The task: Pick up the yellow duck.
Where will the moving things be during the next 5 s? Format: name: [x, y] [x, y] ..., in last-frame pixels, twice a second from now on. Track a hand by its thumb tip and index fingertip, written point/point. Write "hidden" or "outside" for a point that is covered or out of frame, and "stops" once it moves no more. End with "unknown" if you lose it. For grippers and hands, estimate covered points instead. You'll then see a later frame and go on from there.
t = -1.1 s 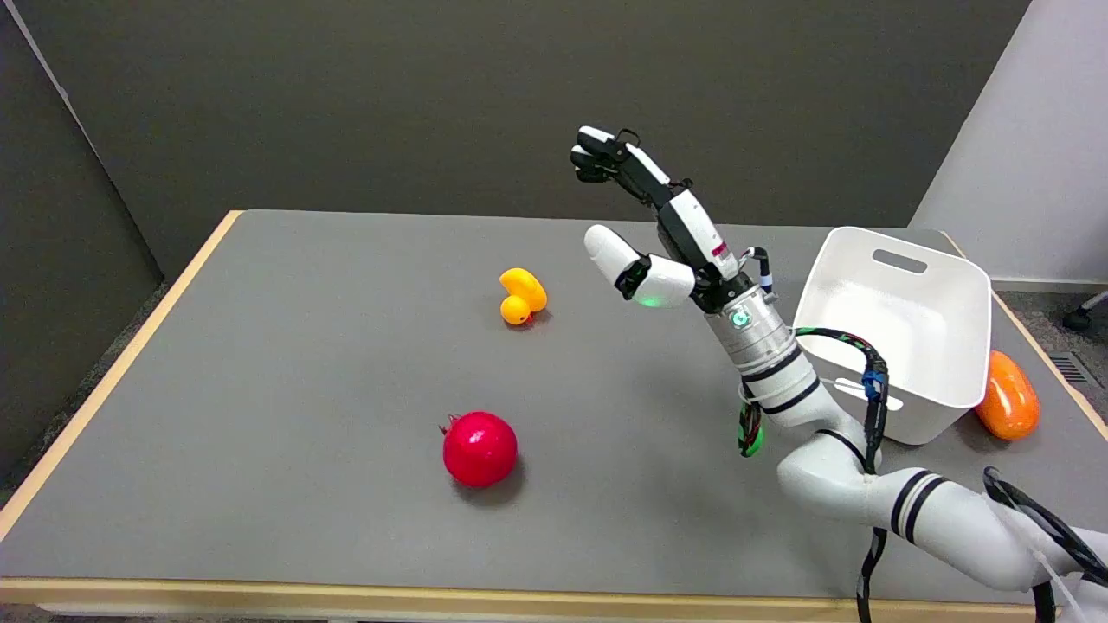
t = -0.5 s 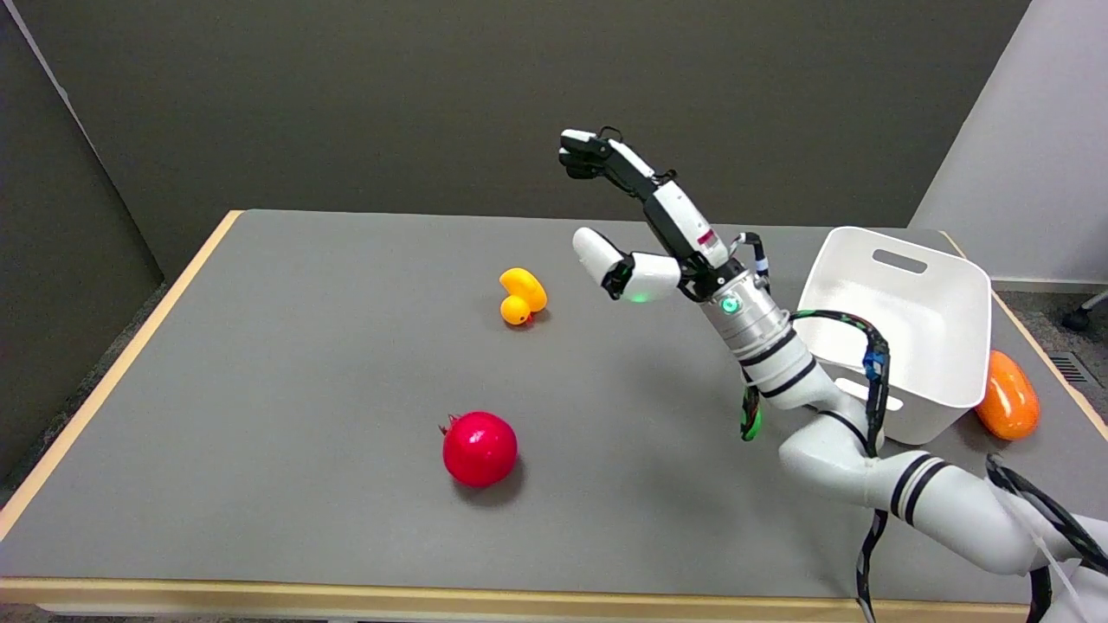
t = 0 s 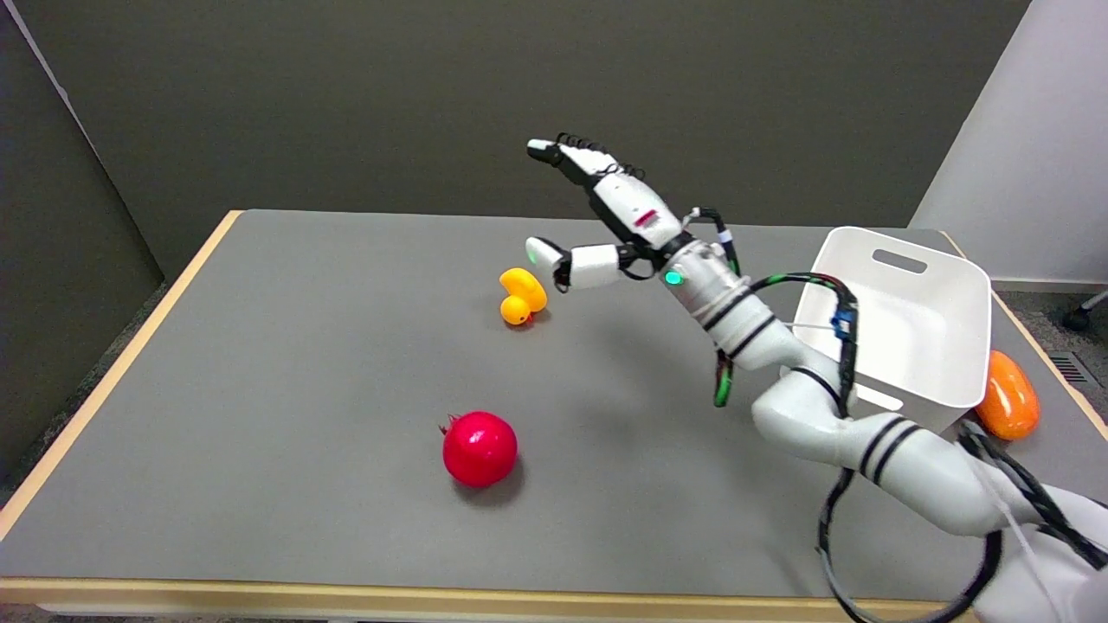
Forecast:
yellow rubber duck: [523, 296] [523, 296] [530, 300] [564, 323] [571, 327] stops
robot hand: [530, 244]/[530, 145] [485, 292]/[488, 209] [472, 327]/[475, 252] [475, 317]/[479, 243] [512, 315]/[518, 243] [556, 315]/[566, 246] [563, 331]/[572, 262] [570, 348]/[578, 279] [552, 350]/[559, 284] [537, 348]/[540, 280] [532, 350]/[536, 281]

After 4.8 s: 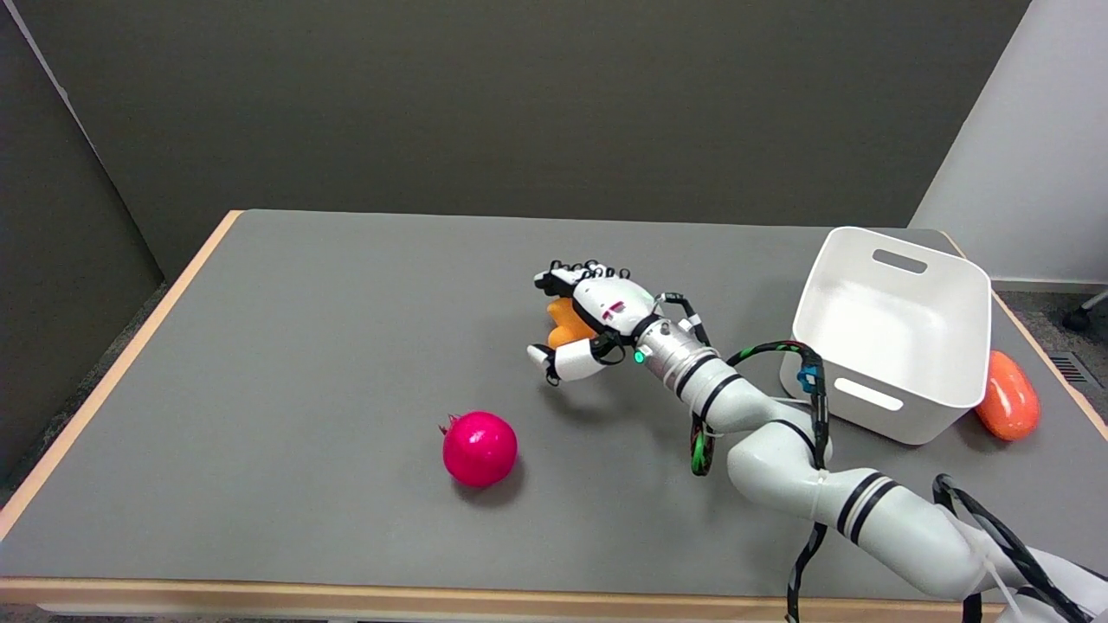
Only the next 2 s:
yellow rubber duck: [571, 327] [571, 332] [580, 339] [583, 319] [587, 299]
robot hand: [530, 350]/[535, 279] [535, 351]/[537, 284] [549, 348]/[545, 303] [548, 322]/[546, 288] [547, 296]/[547, 273]

